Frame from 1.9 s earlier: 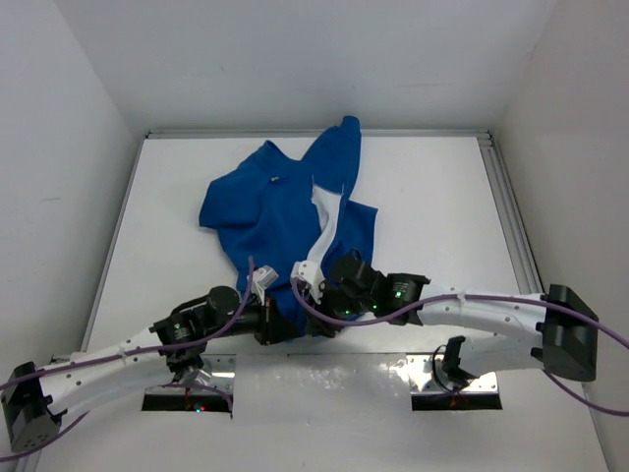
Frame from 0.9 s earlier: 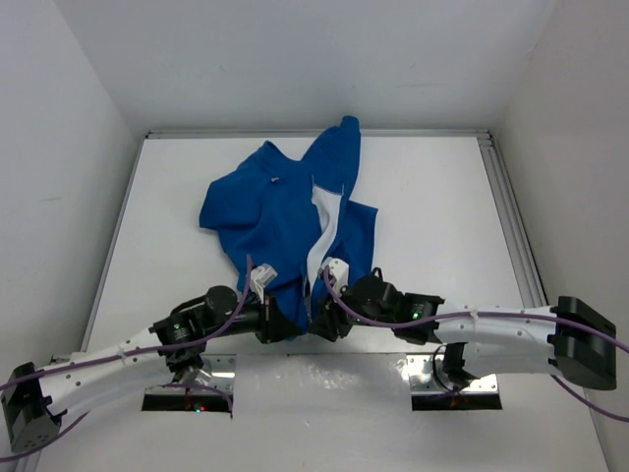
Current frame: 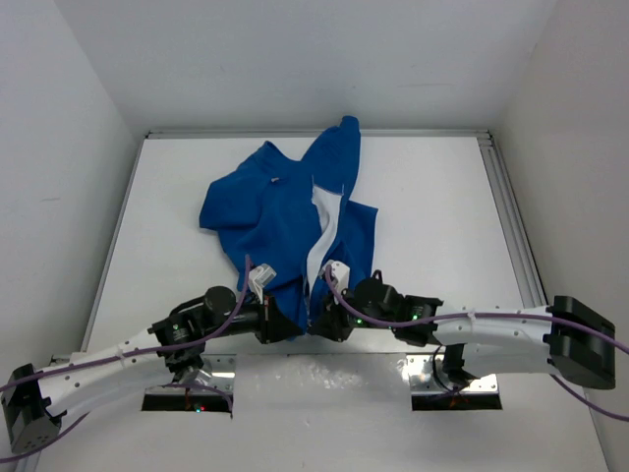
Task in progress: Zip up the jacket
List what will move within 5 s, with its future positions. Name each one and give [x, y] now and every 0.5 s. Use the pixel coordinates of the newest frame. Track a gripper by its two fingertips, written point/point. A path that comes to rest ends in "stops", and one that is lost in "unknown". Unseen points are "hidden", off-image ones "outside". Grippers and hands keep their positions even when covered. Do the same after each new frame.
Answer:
robot's left gripper: [301, 329]/[301, 329] [301, 329]/[301, 329] [302, 330]/[302, 330] [302, 328]/[302, 328] [302, 324]/[302, 324] [301, 320]/[301, 320] [302, 318]/[302, 318] [305, 314]/[305, 314] stops
robot's right gripper: [310, 328]/[310, 328] [311, 320]/[311, 320] [308, 340]/[313, 330] [319, 313]/[327, 302] [316, 314]/[322, 304] [316, 317]/[322, 307] [338, 277]/[349, 269] [325, 294]/[340, 284] [286, 277]/[303, 264] [299, 317]/[299, 317] [303, 347]/[306, 336]

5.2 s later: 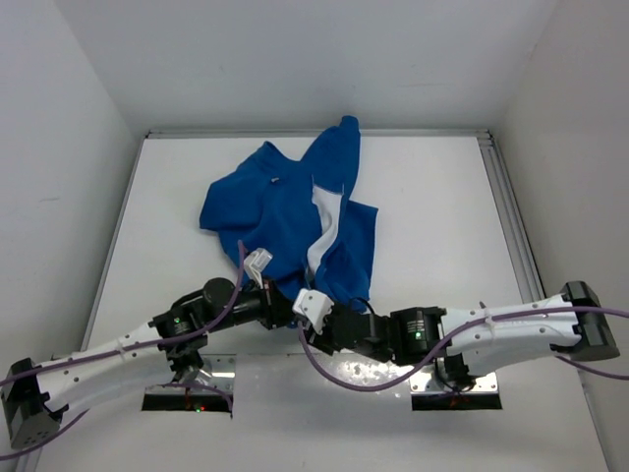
robot's right gripper: [305, 329]/[312, 312] [310, 312]/[319, 297] [315, 313]/[321, 301] [317, 309]/[318, 307] [318, 313]/[318, 313] [312, 319]/[315, 311] [310, 322]/[314, 313] [313, 311]/[318, 304] [315, 314]/[320, 307] [316, 314]/[321, 308] [319, 308]/[319, 308]

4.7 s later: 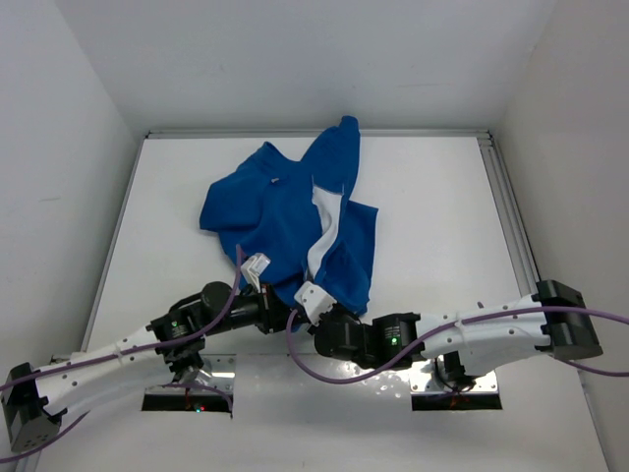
blue zip jacket: [296, 224] [296, 224] [296, 224] [297, 220] [301, 213] [299, 239] [292, 257] [290, 260] [290, 260] [289, 263] [290, 266]
robot's left gripper: [304, 316]/[304, 316] [301, 317]/[301, 317] [295, 320]/[295, 320] [289, 316]/[289, 316] [251, 260]/[251, 260] [203, 246]/[203, 246] [211, 250]/[227, 246] [296, 255]/[318, 263] [327, 264]/[343, 278] [335, 261]/[335, 261] [336, 262]/[336, 262]
robot's right gripper: [319, 310]/[320, 309] [317, 304]/[317, 304] [309, 288]/[309, 288] [319, 235]/[319, 235] [359, 115]/[359, 115] [437, 91]/[437, 91] [370, 228]/[372, 228] [387, 260]/[387, 260] [395, 264]/[395, 264] [375, 274]/[375, 274] [354, 258]/[359, 258]

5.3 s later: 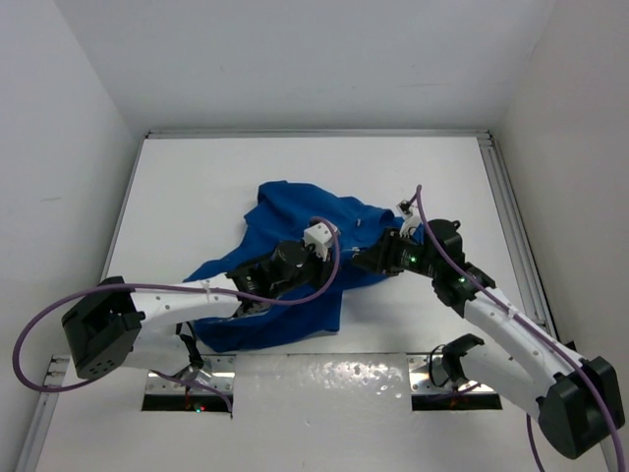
robot's right gripper: [352, 259]/[358, 259] [350, 256]/[357, 256] [350, 254]/[355, 254] [356, 249]/[356, 249] [370, 249]/[370, 249] [390, 240]/[390, 240] [358, 241]/[373, 241] [345, 250]/[358, 251] [342, 255]/[355, 257] [345, 250]/[354, 252] [347, 255]/[359, 258]

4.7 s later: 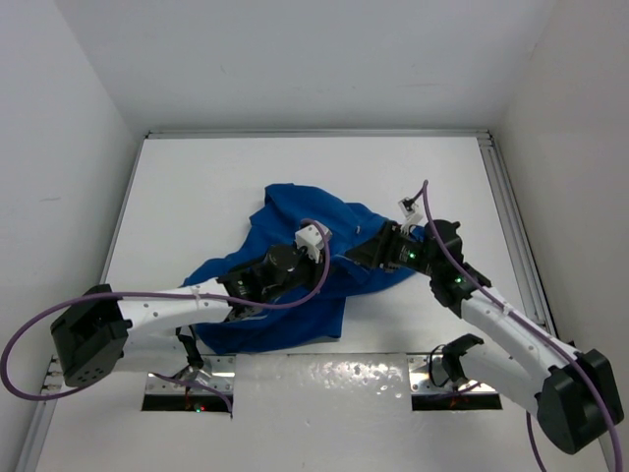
robot's left gripper: [334, 265]/[334, 265] [334, 264]/[334, 264] [334, 263]/[334, 263] [334, 264]/[334, 264] [336, 265]/[336, 265] [337, 267]/[337, 267] [335, 266]/[335, 266] [335, 265]/[335, 265] [333, 263]/[333, 263] [330, 262]/[330, 262] [329, 253]/[329, 253]
robot's right gripper: [346, 252]/[354, 254] [345, 258]/[358, 260] [344, 257]/[352, 260] [346, 253]/[350, 255] [352, 246]/[356, 247] [352, 247]/[354, 248] [349, 253]/[358, 257] [346, 255]/[352, 258] [350, 262]/[355, 264] [353, 260]/[353, 260] [365, 260]/[365, 260]

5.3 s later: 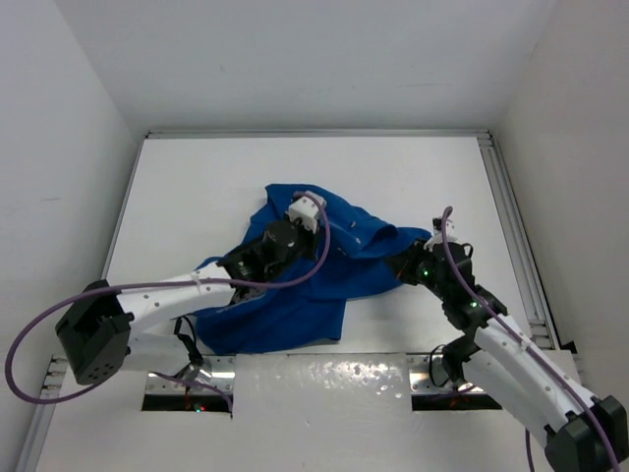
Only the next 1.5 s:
blue zip jacket: [299, 271] [316, 252] [321, 246] [321, 246]
robot's left gripper: [321, 226]/[321, 226] [318, 138]/[350, 148] [264, 184]/[298, 183] [220, 214]/[248, 212]
robot's right gripper: [385, 258]/[385, 258] [381, 202]/[392, 204] [389, 220]/[421, 224] [406, 233]/[438, 235]

